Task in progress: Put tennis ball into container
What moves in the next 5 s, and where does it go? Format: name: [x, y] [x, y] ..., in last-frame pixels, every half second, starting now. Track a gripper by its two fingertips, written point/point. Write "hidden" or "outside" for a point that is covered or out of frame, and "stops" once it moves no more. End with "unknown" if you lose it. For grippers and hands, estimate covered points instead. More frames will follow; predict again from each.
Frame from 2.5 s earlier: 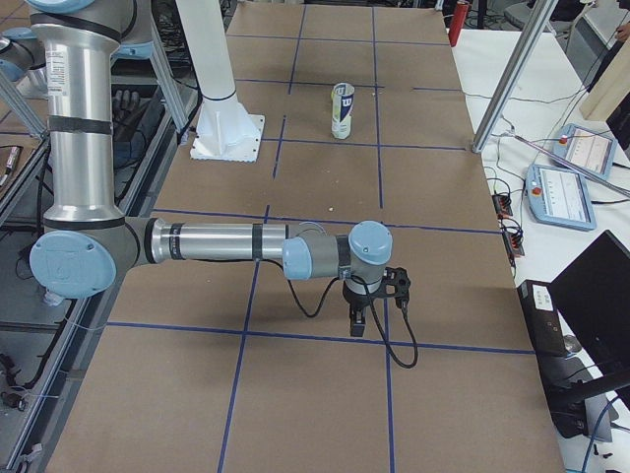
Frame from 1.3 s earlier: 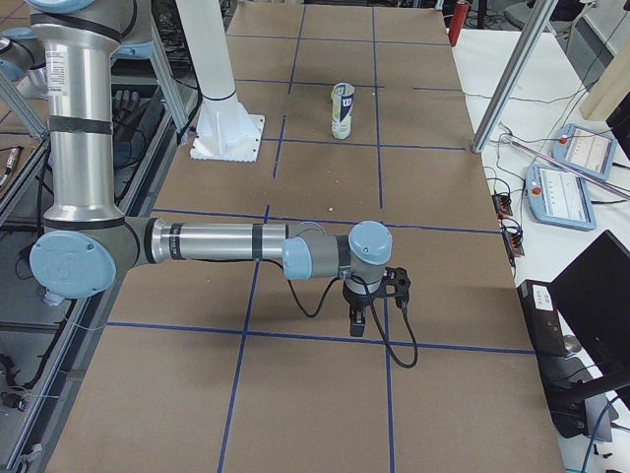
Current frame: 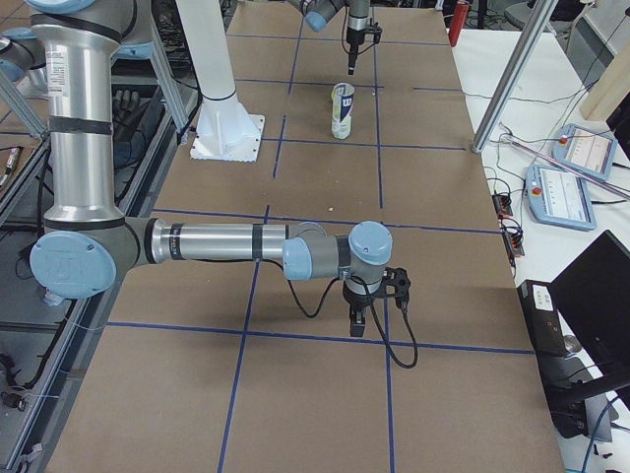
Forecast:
yellow tennis ball: [339, 96] [339, 96] [339, 95] [339, 93] [339, 90] [340, 84] [344, 67] [348, 51] [345, 67] [343, 83] [343, 94]
left gripper: [350, 75]/[351, 67] [343, 88]/[344, 81] [339, 97]/[339, 89] [339, 95]/[339, 88] [339, 94]/[339, 87] [340, 88]/[340, 81] [344, 69]/[344, 63] [348, 52]/[348, 46] [345, 68]/[345, 62] [343, 78]/[343, 70] [342, 75]/[342, 65]

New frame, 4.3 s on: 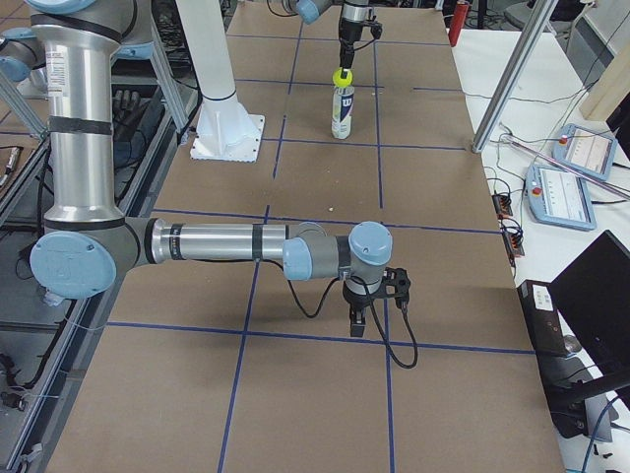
yellow tennis ball: [343, 78] [343, 92] stops
left gripper: [344, 79]/[344, 72] [342, 77]/[342, 68] [344, 70]/[344, 60] [346, 62]/[346, 53] [357, 39]/[357, 31] [368, 14]/[368, 7] outside outside outside outside outside

